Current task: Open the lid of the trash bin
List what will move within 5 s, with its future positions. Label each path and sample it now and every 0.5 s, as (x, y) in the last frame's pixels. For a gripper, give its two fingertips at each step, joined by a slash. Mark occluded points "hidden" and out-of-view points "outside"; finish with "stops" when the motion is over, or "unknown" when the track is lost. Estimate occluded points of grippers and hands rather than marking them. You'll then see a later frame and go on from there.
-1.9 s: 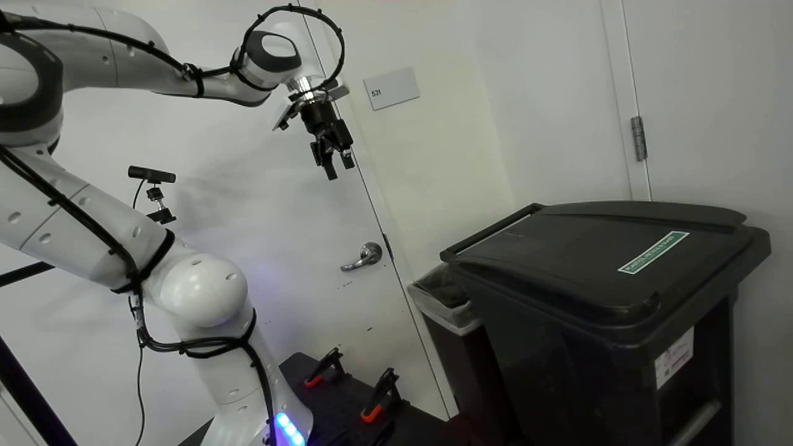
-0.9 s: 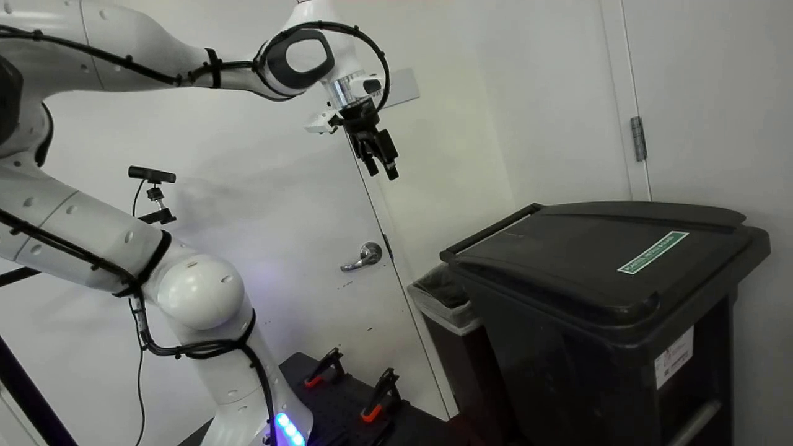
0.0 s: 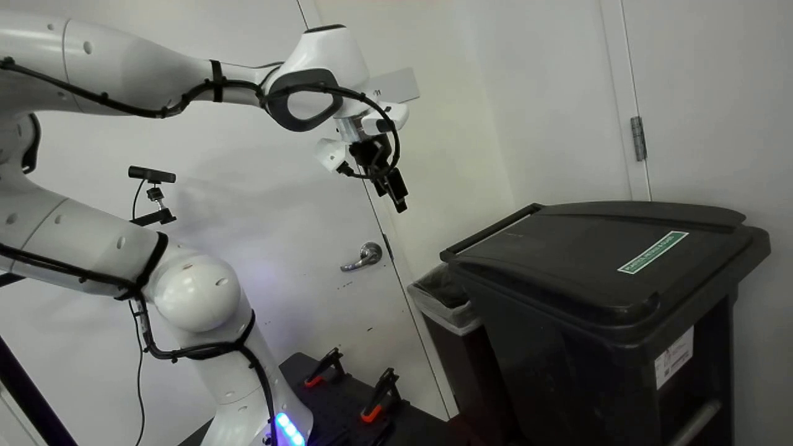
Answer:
gripper: (404, 209)/(386, 195) (436, 225)/(419, 196) (457, 247)/(438, 210) (465, 244)/(446, 206) (495, 248)/(476, 205) (504, 266)/(491, 217) (511, 254)/(498, 204) (532, 268)/(521, 215) (550, 302)/(544, 250) (580, 336)/(576, 283) (576, 326)/(574, 278)

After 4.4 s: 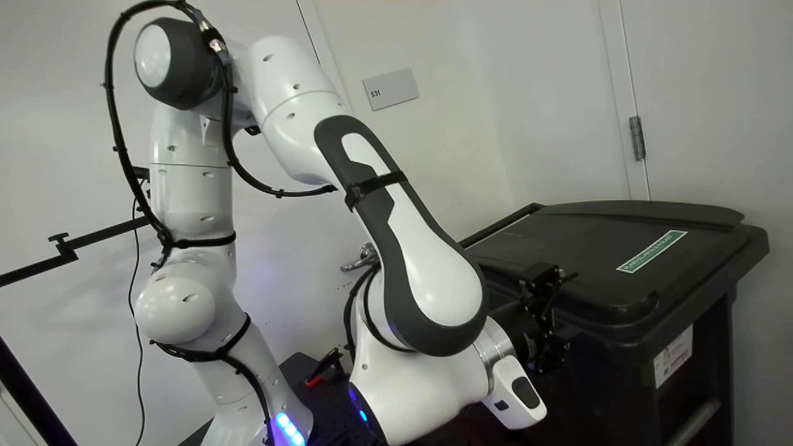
black trash bin lid: (598, 255) (598, 255) (598, 255) (598, 255) (598, 255) (599, 254) (599, 253) (597, 250) (593, 233) (582, 206) (566, 177)
gripper: (576, 332)/(572, 279) (579, 331)/(576, 281) (574, 323)/(572, 276) (567, 307)/(564, 264) (566, 297)/(564, 257) (572, 292)/(570, 255) (574, 284)/(574, 267) (571, 279)/(571, 276) (559, 252)/(558, 249) (540, 215)/(539, 212) (513, 175)/(512, 172)

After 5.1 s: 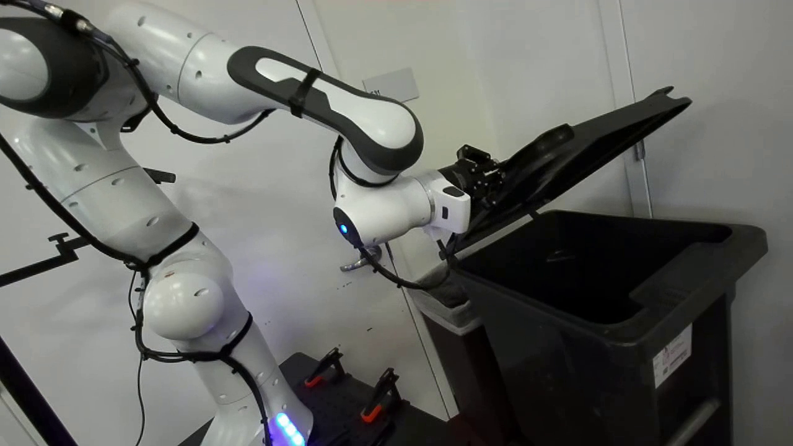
black trash bin lid: (564, 173) (564, 174) (565, 175) (550, 161) (526, 147) (505, 142) (489, 140) (483, 140) (477, 141) (468, 145) (463, 147)
gripper: (509, 170)/(508, 168) (502, 166)/(501, 164) (508, 172)/(506, 170) (496, 153)/(495, 150) (468, 130)/(466, 128) (444, 118)/(443, 117) (429, 112)/(427, 111) (427, 111)/(425, 110) (419, 111)/(418, 111) (407, 113)/(406, 113) (402, 115)/(401, 115)

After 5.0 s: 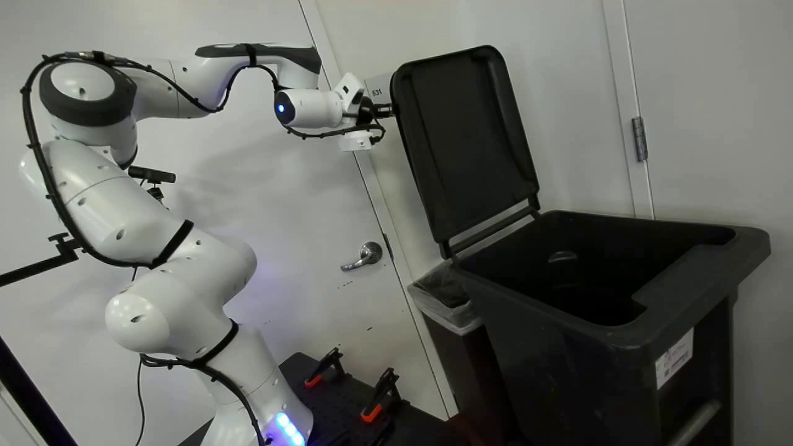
black trash bin lid: (463, 147) (459, 153) (457, 157) (454, 161) (454, 163) (454, 164) (452, 165) stops
gripper: (402, 115)/(401, 115) (394, 121)/(393, 122) (389, 128)/(388, 129) (387, 132)/(386, 133) (386, 135)/(385, 136) (384, 134)/(383, 135) (383, 137)/(382, 138) (379, 144)/(378, 145) (381, 148)/(379, 151) (384, 156)/(376, 170) (378, 164)/(368, 182)

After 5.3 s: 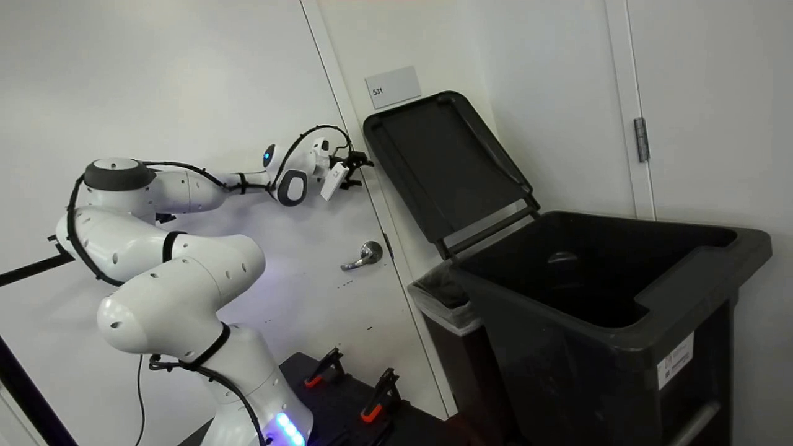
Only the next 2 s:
gripper: (372, 164)/(361, 182) (362, 174)/(348, 191) (354, 178)/(339, 194) (345, 170)/(327, 184) (354, 163)/(336, 174)

